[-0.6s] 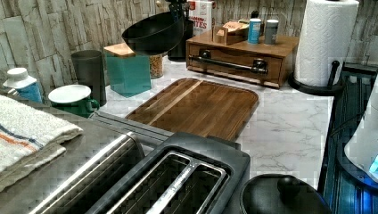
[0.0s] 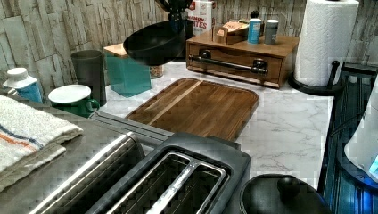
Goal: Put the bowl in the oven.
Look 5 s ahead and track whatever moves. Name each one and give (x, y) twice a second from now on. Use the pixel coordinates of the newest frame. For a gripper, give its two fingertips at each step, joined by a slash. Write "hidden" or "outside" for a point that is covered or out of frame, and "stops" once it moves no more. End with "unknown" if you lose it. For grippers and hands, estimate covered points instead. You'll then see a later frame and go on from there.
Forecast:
black bowl: (154, 43) (142, 69) (130, 96) (120, 116) hidden hidden hidden hidden hidden hidden hidden
black robot gripper: (175, 30)/(178, 31) (160, 54)/(164, 56) (145, 79)/(149, 80) (127, 101)/(131, 103) (94, 118)/(98, 120) (80, 123)/(91, 126) (78, 121)/(100, 126) (77, 118)/(109, 126) (82, 112)/(118, 119) (95, 98)/(128, 103) (96, 96)/(128, 101)

